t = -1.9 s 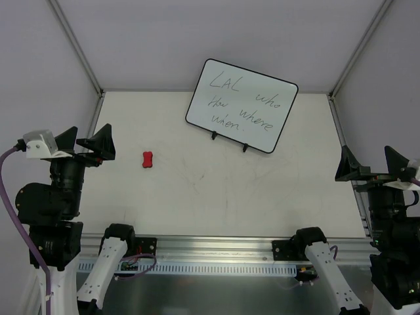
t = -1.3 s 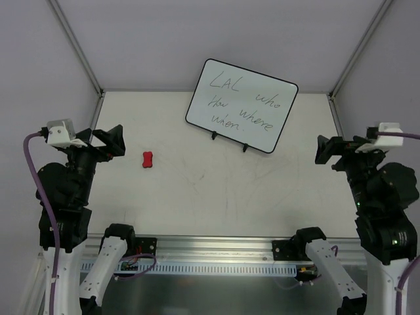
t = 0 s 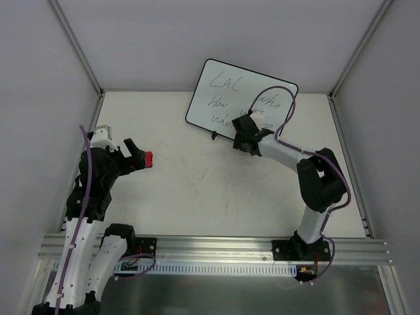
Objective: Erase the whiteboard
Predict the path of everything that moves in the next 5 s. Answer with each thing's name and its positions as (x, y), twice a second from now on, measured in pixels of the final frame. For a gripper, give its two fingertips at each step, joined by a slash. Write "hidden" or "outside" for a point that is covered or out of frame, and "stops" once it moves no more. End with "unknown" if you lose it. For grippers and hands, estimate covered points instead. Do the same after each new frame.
black-framed whiteboard: (241, 106) (241, 105) (241, 106) (238, 114) (221, 134) (213, 150) (217, 161) stops
robot's left gripper: (120, 157)/(144, 151) (120, 158)/(144, 152) (120, 158)/(144, 153) (120, 159)/(143, 153) (118, 160)/(142, 153) (116, 161)/(140, 154) (117, 163)/(141, 156) (118, 163)/(141, 156) (121, 164)/(144, 157) (131, 156)/(151, 150) (138, 161)/(153, 157)
robot's right gripper: (241, 144)/(253, 147) (242, 145)/(249, 147) (246, 150)/(248, 150) (246, 159)/(249, 159) (238, 179)/(240, 179) (235, 191)/(238, 190) (248, 199)/(251, 199) (237, 202)/(254, 200) (242, 196)/(262, 187) (250, 192)/(270, 179) (252, 192)/(273, 179)

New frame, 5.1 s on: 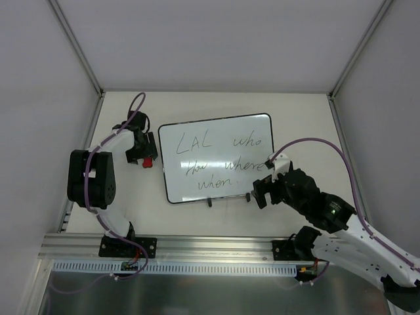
red eraser: (148, 159) (148, 159) (147, 159) (141, 152) (139, 152) (145, 151) (156, 148) (169, 141) (178, 140) (202, 142) (206, 147)
robot's left gripper: (139, 162)/(153, 158) (142, 160)/(152, 158) (145, 159)/(150, 158) (139, 150)/(144, 149) (134, 150)/(140, 149) (139, 152)/(145, 152) (152, 147)/(157, 147) (166, 139)/(172, 139) (175, 137)/(180, 137) (200, 140)/(205, 141) (204, 145)/(210, 146)
robot's right gripper: (253, 191)/(273, 178) (254, 190)/(274, 178) (253, 190)/(274, 178) (265, 160)/(287, 157) (264, 145)/(278, 146) (265, 150)/(274, 150) (270, 156)/(274, 157) (270, 158)/(274, 159) (269, 158)/(274, 158) (269, 157)/(273, 157) (269, 160)/(273, 161)

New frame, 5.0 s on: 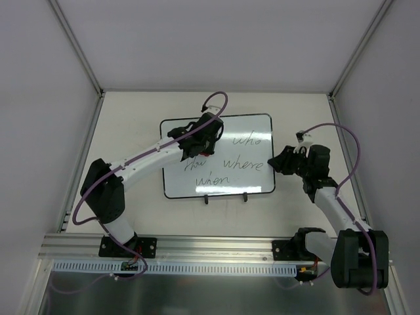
robot's left gripper: (204, 145)/(210, 146) (199, 139)/(204, 140) (189, 134)/(195, 135) (182, 137)/(188, 138) (177, 134)/(183, 136) (177, 136)/(183, 137) (178, 132)/(184, 133) (175, 128)/(181, 129) (192, 129)/(197, 130) (215, 133)/(220, 135) (195, 122)/(200, 124)
robot's right gripper: (269, 160)/(273, 160) (267, 161)/(277, 161) (270, 130)/(286, 127) (269, 126)/(278, 122) (266, 128)/(271, 126) (268, 128)/(268, 128) (270, 131)/(271, 131) (271, 133)/(271, 133) (272, 135)/(272, 135) stops

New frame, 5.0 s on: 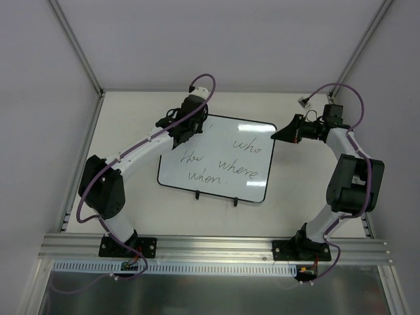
robot's left gripper: (192, 121)/(198, 122) (191, 120)/(196, 122) (216, 128)/(221, 131) (191, 125)/(196, 126) (172, 129)/(177, 130) (181, 135)/(187, 136) (217, 139)/(222, 141) (216, 143)/(221, 145) (176, 146)/(182, 147) (176, 152)/(181, 153) (208, 151)/(212, 154)

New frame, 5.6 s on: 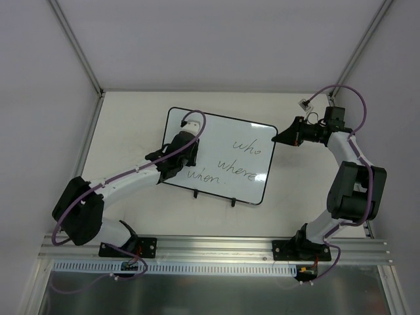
red eraser: hidden hidden hidden hidden (185, 166) (202, 170) (217, 173) (202, 171) (184, 166) hidden hidden
robot's left gripper: (189, 153)/(194, 154) (174, 153)/(179, 153) (195, 154)/(200, 155) (208, 156)/(213, 158) (180, 166)/(185, 166) (190, 167)/(195, 168) (222, 173)/(226, 175) (197, 169)/(202, 170) (180, 165)/(185, 165) (190, 167)/(195, 167) (227, 176)/(232, 178)

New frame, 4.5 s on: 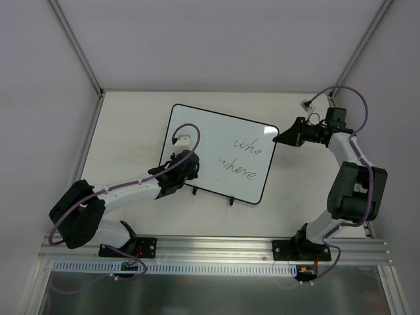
robot's left gripper: (190, 167)/(195, 167) (227, 176)/(232, 178) (220, 179)/(225, 181) (185, 169)/(190, 168) (171, 168)/(175, 167) (182, 160)/(186, 160) (230, 159)/(234, 161) (244, 168)/(248, 170) (216, 151)/(221, 152) (233, 157)/(237, 159) (248, 169)/(252, 172)

